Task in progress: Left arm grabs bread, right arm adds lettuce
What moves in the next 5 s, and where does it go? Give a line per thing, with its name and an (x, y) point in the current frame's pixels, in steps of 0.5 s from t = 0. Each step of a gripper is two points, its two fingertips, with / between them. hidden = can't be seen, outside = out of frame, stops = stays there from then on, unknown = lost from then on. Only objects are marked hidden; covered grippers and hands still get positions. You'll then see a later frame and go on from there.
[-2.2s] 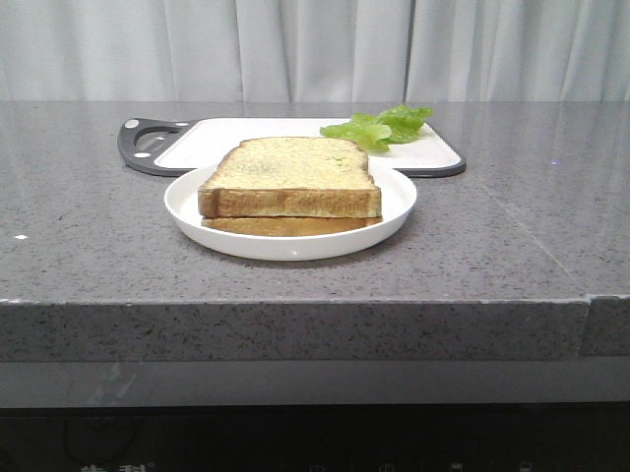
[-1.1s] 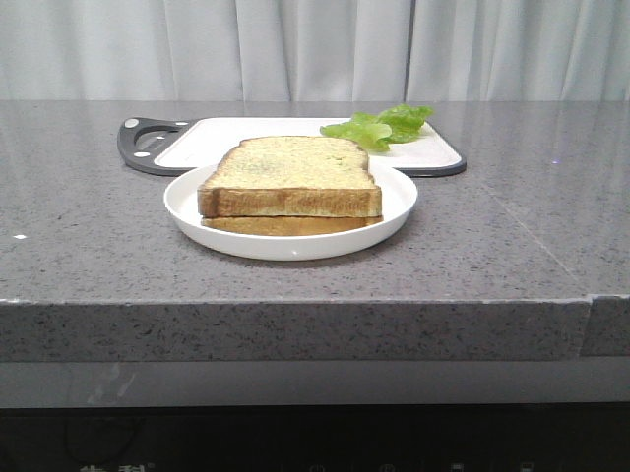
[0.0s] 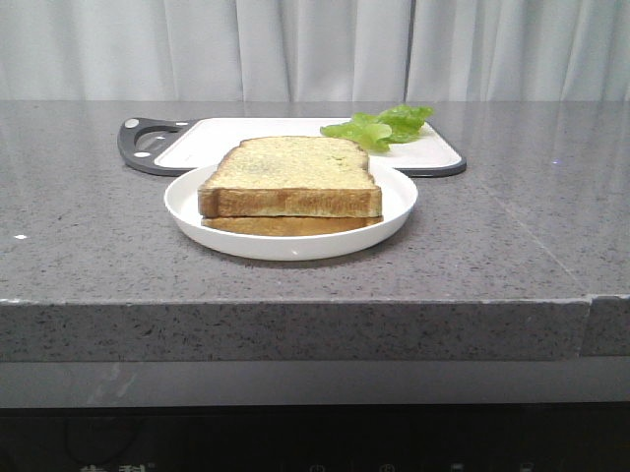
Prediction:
top slice of toasted bread: (290, 177) (290, 177) (290, 177) (290, 177) (288, 175) (277, 166) (266, 156) (221, 134) (127, 93) (33, 53) (14, 44)
robot's left gripper: outside outside (42, 55)/(96, 35) (201, 140)/(238, 122) (219, 169)/(251, 153) (235, 182)/(265, 165) (250, 172)/(255, 169) (200, 32)/(205, 29) outside outside outside

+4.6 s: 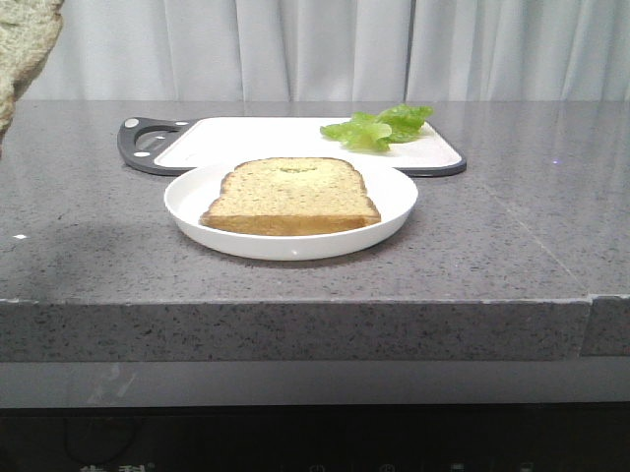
green lettuce leaf: (379, 128) (379, 128) (379, 128) (379, 128) (368, 123) (347, 102) (303, 21) (289, 95) (279, 125) (285, 161) (286, 168)
robot's right gripper: outside outside (443, 50)/(491, 58) (401, 97)/(440, 110) (372, 119)/(396, 131) (380, 97)/(386, 100) (351, 10)/(357, 14) (328, 92)/(332, 94) (307, 123)/(311, 124) (325, 156)/(347, 159) outside

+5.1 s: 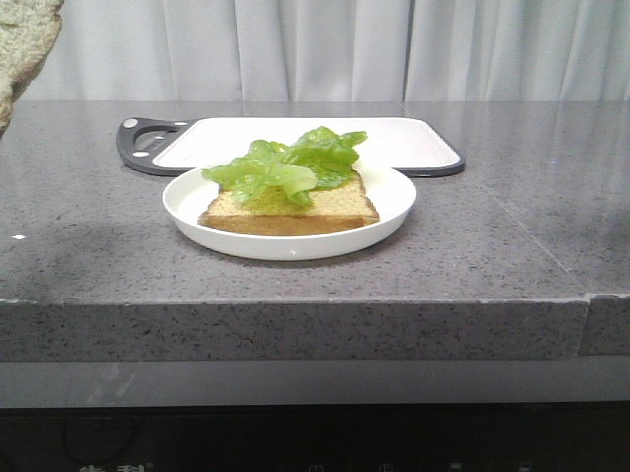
top slice of toasted bread: (14, 44) (14, 44) (17, 44) (170, 32) (258, 20) (277, 92) (287, 137) (287, 145) stops
robot's left gripper: outside outside outside outside outside (242, 97)/(244, 93) (246, 130)/(250, 120) (209, 136)/(230, 92) (9, 33)/(46, 2) outside outside

